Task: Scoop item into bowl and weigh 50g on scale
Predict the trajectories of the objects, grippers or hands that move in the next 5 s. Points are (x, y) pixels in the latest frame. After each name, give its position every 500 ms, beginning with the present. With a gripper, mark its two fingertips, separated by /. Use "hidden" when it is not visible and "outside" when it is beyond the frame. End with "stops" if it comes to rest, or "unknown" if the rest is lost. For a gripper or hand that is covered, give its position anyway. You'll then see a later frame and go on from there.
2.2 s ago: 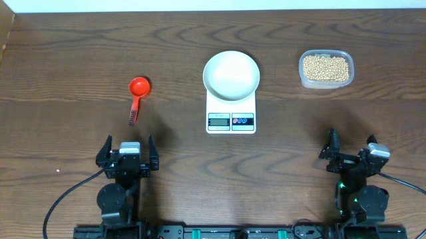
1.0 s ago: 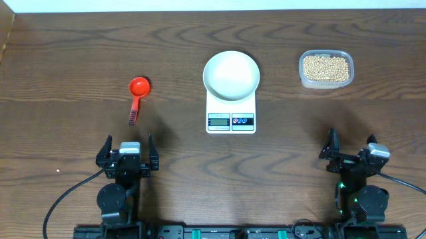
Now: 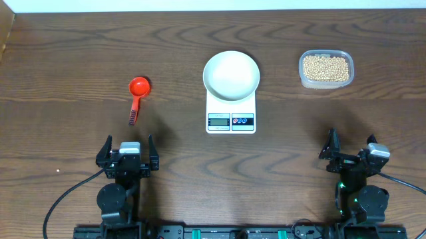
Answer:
robot's left gripper: (112, 136)/(149, 136) (112, 136)/(149, 136) (112, 136)/(149, 136) (112, 136)/(149, 136) (115, 135)/(151, 136) (112, 107)/(150, 110) (125, 80)/(158, 82) (125, 73)/(155, 74) (113, 75)/(142, 74) (126, 85)/(139, 84) (129, 87)/(140, 86)

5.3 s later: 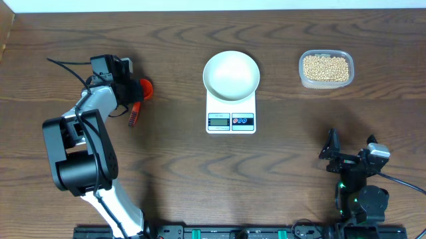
red measuring scoop: (140, 98) (140, 84) (153, 93) (168, 110) (177, 103) (186, 94) (191, 91) (195, 89) (197, 91) (200, 93) (201, 94)
robot's left gripper: (133, 90)/(139, 89) (133, 80)/(133, 80) (148, 95)/(148, 94) (164, 116)/(164, 115) (168, 107)/(168, 106) (180, 99)/(181, 97) (181, 99)/(181, 97) (190, 93)/(190, 91) (193, 94)/(193, 92) (196, 101)/(196, 100) (196, 101)/(196, 100)
robot's right gripper: (333, 129)/(368, 136) (333, 129)/(368, 136) (333, 129)/(368, 136) (313, 131)/(345, 126) (294, 122)/(318, 109) (261, 101)/(275, 95) (246, 90)/(267, 88) (224, 95)/(239, 92) (211, 100)/(223, 99) (210, 99)/(217, 98) (209, 102)/(213, 101)

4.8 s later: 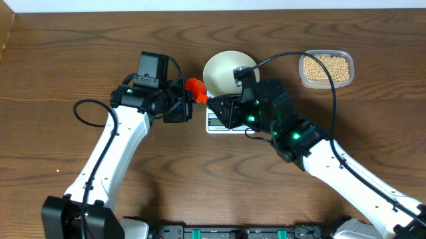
red measuring scoop: (201, 94) (201, 94) (201, 94) (201, 95) (208, 90) (232, 82) (263, 73) (294, 72) (319, 75) stops
robot's left gripper: (196, 101)/(196, 100) (196, 102)/(196, 100) (196, 102)/(196, 101) (196, 102)/(196, 101) (196, 115)/(196, 92) (174, 109)/(187, 92) (172, 103)/(188, 97) (207, 109)/(214, 109) (236, 123)/(237, 124) (240, 121)/(240, 121) (237, 118)/(238, 119)
robot's right gripper: (208, 102)/(213, 101) (209, 103)/(211, 103) (208, 102)/(211, 102) (209, 102)/(209, 102) (215, 97)/(215, 97) (234, 86)/(234, 86) (266, 82)/(266, 82) (322, 81)/(322, 81) (327, 83)/(327, 83) stops

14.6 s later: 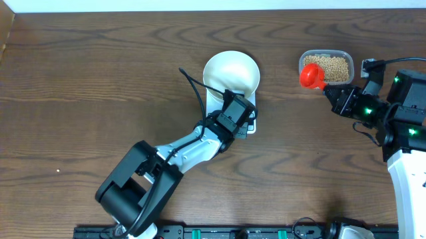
red measuring scoop: (317, 80) (318, 77) (331, 62) (343, 53) (347, 61) (346, 66) (345, 68) stops
robot's left gripper: (234, 120)/(235, 120) (218, 121)/(219, 121) (143, 104)/(144, 103) (131, 90)/(133, 90) (123, 94)/(143, 89) (159, 99)/(177, 105) (171, 115)/(185, 125) (169, 109)/(191, 126) (168, 107)/(191, 125) (185, 98)/(204, 123) (185, 99)/(204, 124)
robot's right gripper: (325, 88)/(325, 88) (326, 85)/(326, 85) (333, 71)/(333, 71) (351, 61)/(351, 61) (351, 72)/(351, 72) (349, 75)/(349, 75) (349, 76)/(349, 76) (349, 77)/(349, 77) stops

